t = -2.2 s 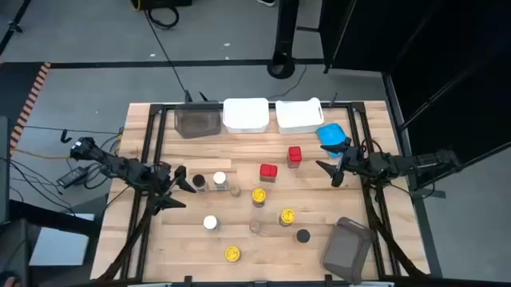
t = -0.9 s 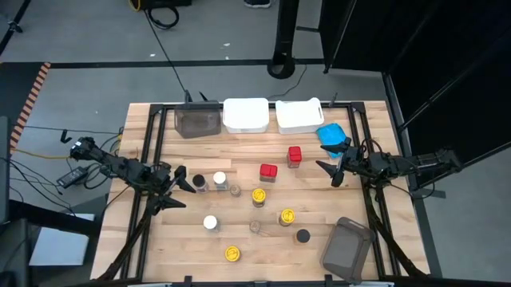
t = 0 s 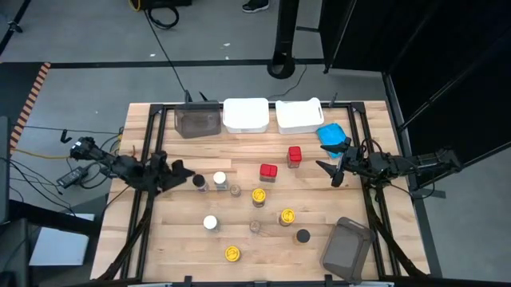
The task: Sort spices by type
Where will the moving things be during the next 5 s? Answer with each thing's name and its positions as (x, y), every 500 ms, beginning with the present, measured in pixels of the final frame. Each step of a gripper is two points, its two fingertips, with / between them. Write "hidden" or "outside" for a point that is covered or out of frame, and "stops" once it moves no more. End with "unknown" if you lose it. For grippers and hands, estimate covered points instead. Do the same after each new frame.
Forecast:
robot's left gripper: (195, 173)/(186, 180) (181, 141)/(177, 155) (189, 161)/(195, 177) (195, 156)/(205, 171) (198, 169)/(207, 183) (191, 167)/(196, 183) (195, 171)/(198, 187) (198, 173)/(200, 189) (201, 170)/(203, 185) (200, 173)/(202, 189) (198, 176)/(200, 190)
robot's right gripper: (316, 161)/(321, 146) (316, 161)/(321, 146) (316, 161)/(321, 146) (316, 161)/(321, 146) (320, 155)/(322, 143) (331, 144)/(334, 129) (324, 147)/(329, 131) (318, 150)/(323, 135) stops

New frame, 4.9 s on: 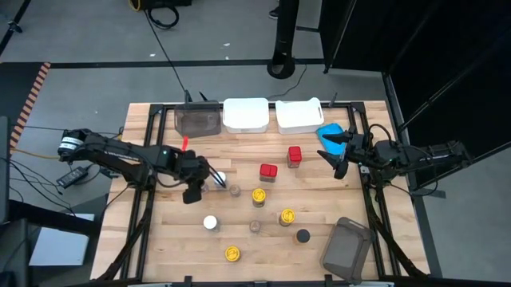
black-lidded purple spice jar: (200, 183) (201, 183) (202, 181) (204, 169) hidden hidden hidden hidden (185, 117) stops
robot's left gripper: (199, 175)/(201, 190) (200, 176)/(202, 189) (201, 178)/(203, 186) (200, 160)/(205, 168) (193, 137)/(200, 143) (184, 120)/(192, 123) (179, 108)/(188, 110) (180, 109)/(188, 112) stops

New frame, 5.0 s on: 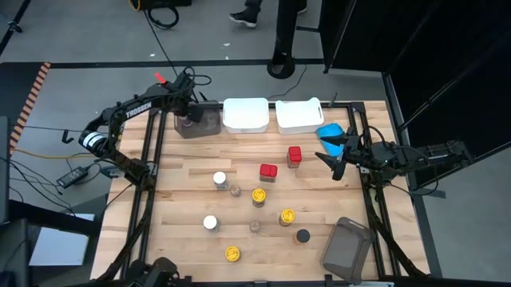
robot's left gripper: (179, 109)/(191, 114) (177, 107)/(190, 114) (181, 95)/(194, 101) (208, 96)/(216, 104) (225, 132)/(228, 146) (221, 150)/(226, 166) (210, 162)/(215, 177) (214, 164)/(216, 179) (220, 168)/(221, 183) (220, 171)/(220, 187) (222, 172)/(222, 188)

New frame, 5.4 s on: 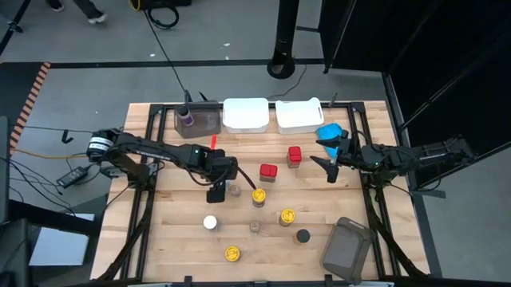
white-lidded spice jar: (220, 181) hidden hidden hidden hidden hidden hidden hidden hidden (200, 111) (200, 111)
robot's left gripper: (225, 174)/(224, 189) (224, 176)/(223, 189) (223, 178)/(222, 188) (215, 164)/(219, 173) (211, 130)/(218, 138) (197, 109)/(205, 115) (194, 96)/(201, 102) (200, 103)/(205, 110) (196, 103)/(201, 110) (199, 107)/(202, 114) (198, 101)/(202, 111)

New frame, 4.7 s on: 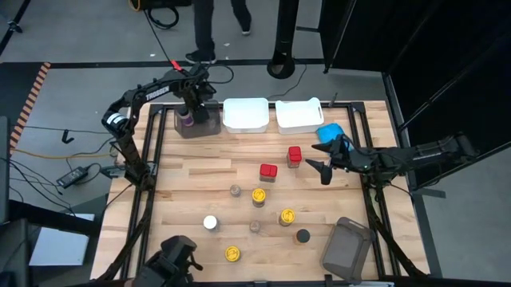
robot's left gripper: (199, 106)/(202, 114) (197, 98)/(202, 109) (205, 79)/(211, 91) (213, 109)/(216, 124) (216, 152)/(217, 170) (210, 174)/(212, 193) (204, 194)/(205, 213) (208, 209)/(205, 226) (212, 215)/(209, 232) (212, 216)/(210, 232) (216, 219)/(214, 231)

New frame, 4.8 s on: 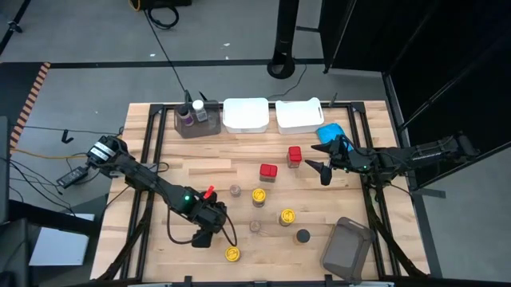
white-lidded spice jar: hidden hidden hidden (217, 204) (220, 178) hidden hidden hidden hidden (203, 119) (203, 119)
robot's left gripper: (215, 218)/(213, 233) (216, 219)/(215, 230) (219, 215)/(219, 226) (218, 205)/(218, 216) (218, 170)/(222, 180) (212, 139)/(219, 146) (199, 111)/(209, 115) (195, 110)/(205, 112) (198, 115)/(207, 117) stops

